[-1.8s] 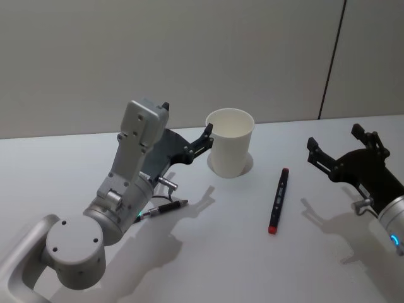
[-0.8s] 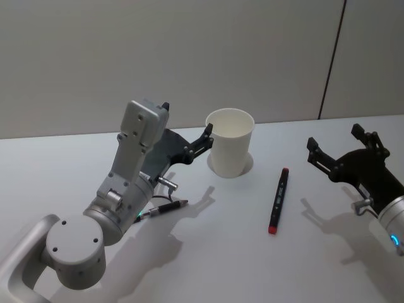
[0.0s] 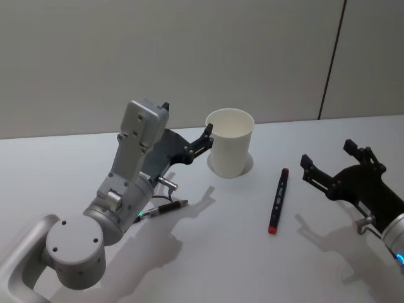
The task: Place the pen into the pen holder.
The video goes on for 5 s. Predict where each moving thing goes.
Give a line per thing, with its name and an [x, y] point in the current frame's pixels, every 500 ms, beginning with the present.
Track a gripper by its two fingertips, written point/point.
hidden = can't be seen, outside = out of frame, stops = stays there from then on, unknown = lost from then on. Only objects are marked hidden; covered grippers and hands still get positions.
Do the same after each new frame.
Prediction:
robot's right gripper: [304, 158]/[345, 143] [306, 164]/[348, 151] [294, 171]/[334, 160] [277, 178]/[316, 167] [268, 186]/[308, 175] [259, 193]/[298, 182] [258, 195]/[297, 185] [258, 199]/[297, 189] [253, 199]/[291, 190] stops

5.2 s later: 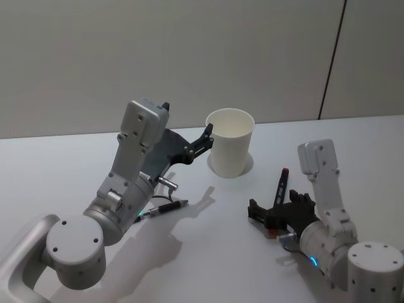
black marker with red ends: [278, 201] [278, 201] [278, 201] [276, 201] [275, 200] [272, 199] [274, 198] [286, 190] [308, 169] [309, 140] [307, 112]
robot's right gripper: [252, 202]/[290, 192] [254, 202]/[290, 193] [261, 201]/[283, 195] [263, 200]/[281, 196] [265, 200]/[279, 197] [268, 200]/[276, 198] [269, 200]/[276, 198] [281, 192]/[289, 190] [309, 171]/[318, 169] [317, 142]/[326, 140] [303, 114]/[311, 110]

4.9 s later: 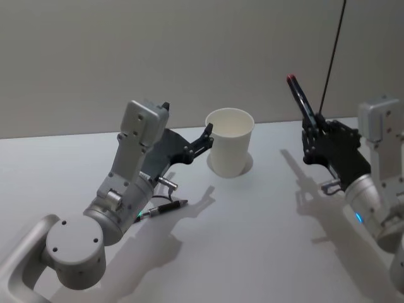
black marker with red ends: [310, 116] [293, 95] [275, 83] [259, 82] [244, 80] [230, 79] [222, 80] [221, 90] [223, 106] [226, 123] [227, 129]
robot's right gripper: [306, 119]/[315, 116] [290, 98]/[298, 94] [273, 88]/[280, 84] [255, 86]/[262, 81] [240, 83]/[247, 78] [228, 82]/[235, 78] [220, 83]/[226, 79] [217, 84]/[223, 79] [207, 88]/[229, 73] [202, 93]/[235, 70] [219, 94]/[253, 72]

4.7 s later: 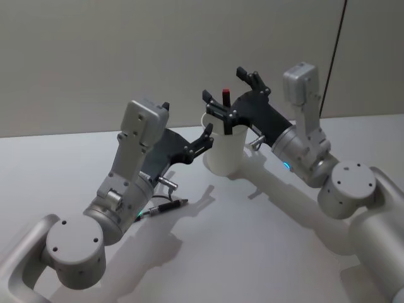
robot's left gripper: [167, 106]/[208, 127] [167, 106]/[208, 127] [167, 106]/[208, 127] [167, 106]/[208, 127] [167, 106]/[208, 127] [168, 106]/[208, 127] [168, 107]/[208, 128] [163, 111]/[202, 134] [153, 122]/[190, 146] [143, 136]/[179, 161] [138, 150]/[171, 176]
robot's right gripper: [205, 92]/[238, 69] [233, 100]/[269, 79] [247, 105]/[284, 85] [277, 118]/[316, 101] [302, 133]/[344, 119] [311, 140]/[354, 127] stops

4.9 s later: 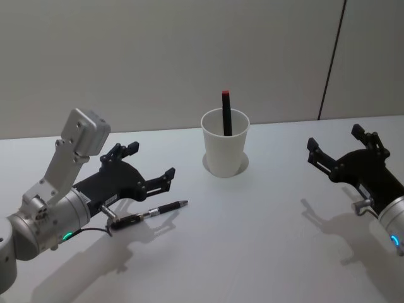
robot's left gripper: [138, 147]/[172, 172] [139, 166]/[169, 193] [140, 183]/[168, 210] [137, 193]/[165, 219] [133, 197]/[161, 223] [132, 199]/[159, 224] [133, 200]/[159, 225] [133, 200]/[159, 226] [133, 202]/[159, 227] [134, 202]/[159, 227] [139, 207]/[155, 223]

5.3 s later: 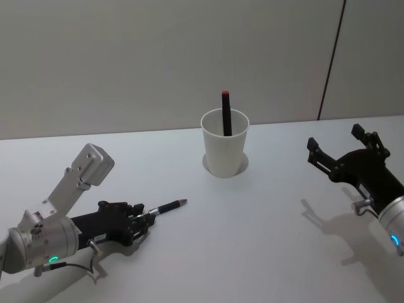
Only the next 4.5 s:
black and silver pen: [148, 215] [146, 215] [148, 206] [151, 174] [160, 154] [190, 142] [218, 137] [232, 136] [237, 137] [240, 137]
robot's left gripper: [142, 211]/[150, 219] [143, 213]/[147, 217] [145, 205]/[149, 208] [148, 170]/[152, 174] [157, 150]/[161, 154] [187, 141]/[192, 145] [217, 135]/[221, 139] [231, 134]/[235, 139] [235, 134]/[240, 139] [237, 135]/[241, 140]

